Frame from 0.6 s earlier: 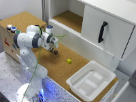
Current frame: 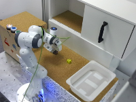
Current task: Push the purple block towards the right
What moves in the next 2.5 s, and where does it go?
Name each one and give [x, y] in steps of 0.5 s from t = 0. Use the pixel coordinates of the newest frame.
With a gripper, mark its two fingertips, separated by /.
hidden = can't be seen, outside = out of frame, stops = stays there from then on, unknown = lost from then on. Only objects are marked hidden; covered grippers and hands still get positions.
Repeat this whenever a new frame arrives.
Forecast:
purple block: [56, 52] [59, 54] [62, 57] [64, 58] stops
gripper: [55, 49]/[55, 49] [59, 51]/[59, 51] [63, 53]/[63, 53] [64, 54]/[64, 54] [64, 50]/[63, 50] [66, 54]/[62, 51]

